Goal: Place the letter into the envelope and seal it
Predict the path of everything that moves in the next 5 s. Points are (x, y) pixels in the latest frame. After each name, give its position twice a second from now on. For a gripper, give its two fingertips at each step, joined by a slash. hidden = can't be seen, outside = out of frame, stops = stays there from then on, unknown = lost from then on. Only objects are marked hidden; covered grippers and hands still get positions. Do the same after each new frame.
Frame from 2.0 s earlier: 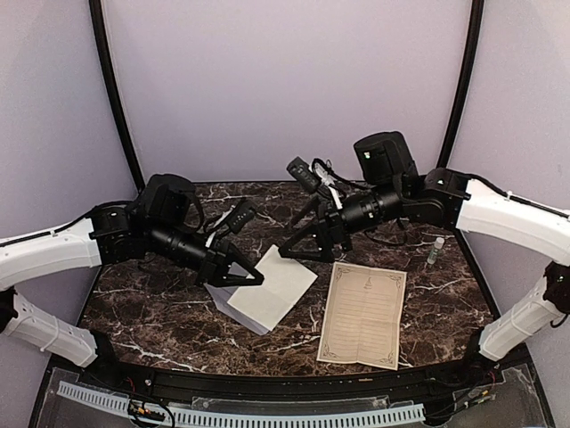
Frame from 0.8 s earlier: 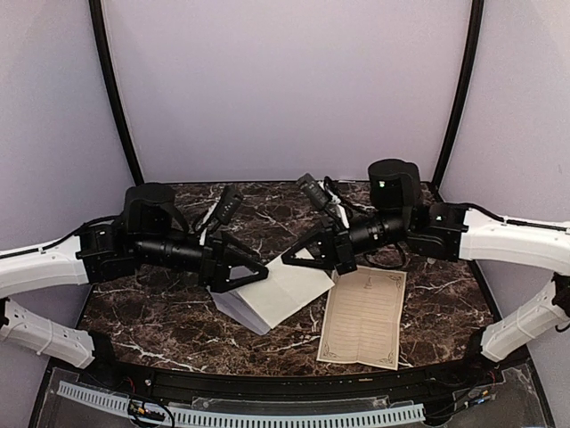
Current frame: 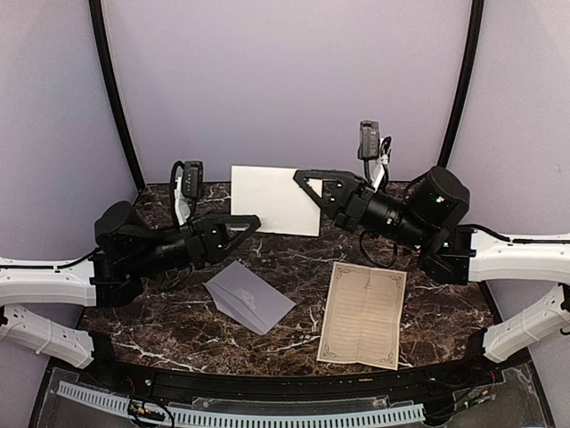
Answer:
cream folded letter: (276, 201) (276, 218) (284, 260) (291, 255) (296, 243) (297, 237) (294, 242) (269, 267) (243, 292) (223, 312) (219, 315)
robot's left gripper: (260, 217)/(259, 220) (256, 225)/(256, 225) (267, 265)/(268, 265) (276, 265)/(279, 271) (278, 259)/(278, 261) (283, 252)/(283, 253) (282, 248)/(282, 248) (233, 285)/(234, 285) (222, 301)/(222, 300) (214, 312)/(214, 311) (211, 317)/(211, 316)
robot's right gripper: (296, 174)/(296, 174) (306, 194)/(314, 191) (298, 239)/(302, 225) (298, 249)/(298, 249) (310, 223)/(310, 223) (312, 217)/(312, 217) (308, 224)/(311, 221) (296, 241)/(315, 239) (273, 265)/(294, 263) (262, 278)/(281, 275) (255, 289)/(274, 285)

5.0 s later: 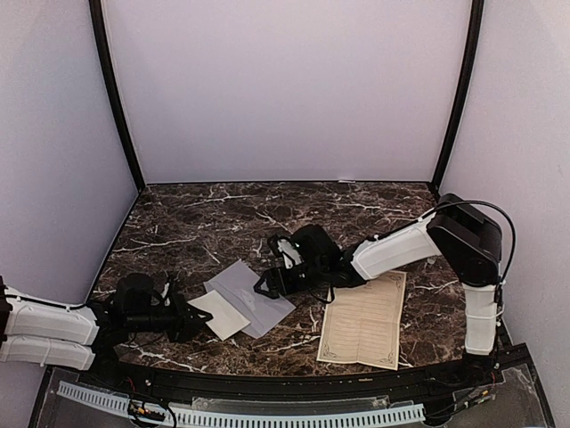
cream folded letter: (219, 315) (222, 318) (223, 317) (225, 318) (228, 318) (229, 317) (234, 312) (238, 308) (235, 308) (228, 309) (229, 308)
grey envelope: (248, 300) (246, 301) (244, 302) (244, 302) (244, 303) (243, 304) (241, 305) (238, 306) (232, 306) (227, 306) (228, 305)
robot's left gripper: (211, 317)/(211, 316) (214, 321)/(214, 320) (214, 320)/(215, 319) (218, 320)/(219, 320) (220, 319)/(221, 318) (225, 318)/(225, 317) (233, 305)/(233, 304) (235, 309)/(236, 307) (216, 308)/(231, 297) (199, 311)/(221, 300) (202, 313)/(222, 303)
robot's right gripper: (255, 289)/(275, 285) (252, 294)/(271, 289) (251, 295)/(269, 291) (249, 296)/(268, 292) (249, 298)/(265, 294) (248, 299)/(264, 296) (247, 302)/(263, 299) (247, 302)/(263, 299) (254, 301)/(272, 298) (256, 299)/(273, 295) (253, 301)/(265, 298)

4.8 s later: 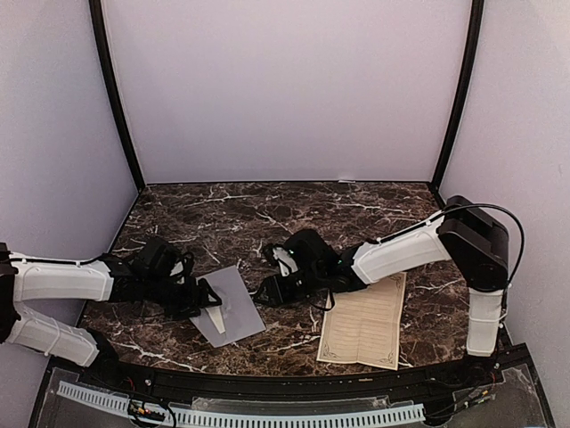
cream folded letter: (228, 309) (231, 307) (234, 304) stops
robot's left gripper: (200, 312)/(221, 301) (205, 311)/(223, 303) (210, 309)/(227, 301) (215, 307)/(231, 299) (220, 305)/(235, 297) (224, 303)/(239, 295) (213, 296)/(230, 288) (210, 303)/(228, 296) (216, 302)/(234, 294) (220, 301)/(237, 293) (211, 296)/(231, 287)
robot's right gripper: (255, 300)/(269, 297) (251, 304)/(261, 302) (247, 302)/(257, 301) (246, 301)/(255, 299) (245, 301)/(254, 299) (245, 301)/(255, 299) (245, 296)/(261, 292) (243, 298)/(259, 294) (242, 301)/(256, 297) (241, 299)/(255, 296) (244, 291)/(262, 287)

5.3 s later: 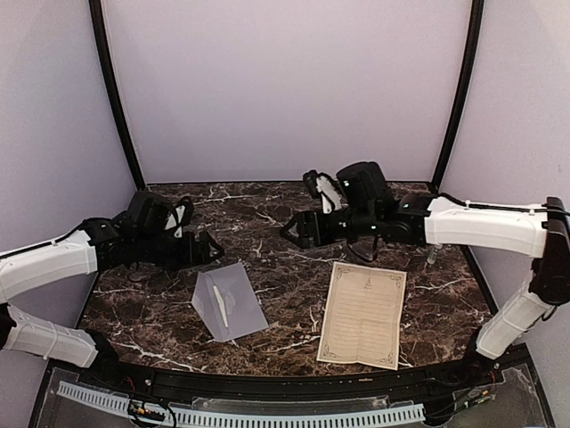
ornate lined letter sheet: (363, 315) (363, 315) (363, 315) (360, 316) (357, 317) (348, 320) (343, 321) (343, 321) (343, 320) (342, 318) (329, 291)
robot's left gripper: (197, 258)/(223, 252) (177, 201)/(201, 200) (179, 201)/(199, 201) (182, 205)/(202, 205) (184, 207)/(204, 207) (187, 211)/(206, 211) (206, 212)/(220, 213) (265, 279)/(278, 281) (294, 292)/(308, 291) (312, 290)/(312, 290) (306, 231)/(306, 231)
robot's right gripper: (281, 233)/(306, 229) (367, 255)/(394, 258) (390, 277)/(411, 287) (389, 281)/(399, 287) (385, 287)/(392, 292) (381, 294)/(381, 294) (380, 266)/(384, 268) (375, 280)/(382, 285) (378, 271)/(384, 274) (380, 262)/(386, 265) (378, 241)/(381, 240)

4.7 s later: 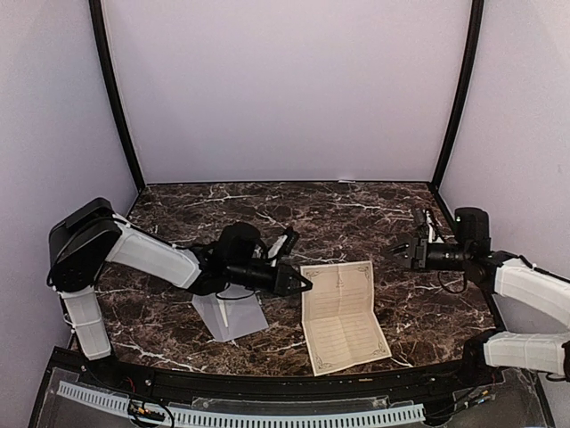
ornate lined letter sheet: (341, 317) (321, 272) (315, 255) (314, 245) (313, 234) (311, 228) (306, 236) (300, 258) (302, 274) (295, 288) (293, 292)
robot's left gripper: (310, 286)/(311, 286) (294, 215)/(294, 215) (280, 225)/(280, 226) (272, 221)/(272, 222) (271, 226)/(267, 240) (273, 234)/(272, 237) (271, 234)/(271, 234) (269, 235)/(269, 236) (274, 245)/(273, 245) (275, 253)/(275, 253) (276, 256)/(276, 256)
robot's right gripper: (381, 252)/(388, 255) (373, 234)/(373, 229) (356, 219)/(355, 209) (346, 218)/(345, 217) (351, 200)/(351, 200) (351, 191)/(351, 191) (349, 196)/(344, 190) (352, 189)/(348, 178) (311, 239)/(313, 233) (305, 263)/(304, 260) (302, 264)/(302, 263)

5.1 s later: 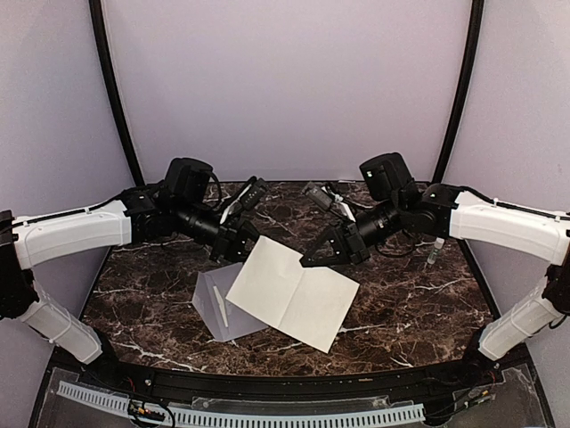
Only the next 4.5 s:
ornate lined letter sheet: (293, 293) (295, 285) (292, 285) (290, 286) (287, 285) (284, 284) (282, 282) (279, 279) stops
robot's left gripper: (276, 256)/(276, 256) (256, 216)/(255, 234) (268, 226)/(265, 242) (274, 248)/(274, 249) (274, 247)/(274, 248) (271, 243)/(271, 243) (265, 241)/(265, 241) (262, 237)/(262, 238) (261, 235)/(261, 236) (259, 233)/(259, 234)
robot's right gripper: (302, 264)/(302, 264) (302, 260)/(302, 260) (300, 263)/(300, 263) (297, 265)/(297, 265) (293, 264)/(292, 258) (288, 264)/(288, 263) (297, 265)/(296, 264) (305, 269)/(304, 266) (311, 271)/(310, 267) (312, 269)/(312, 268)

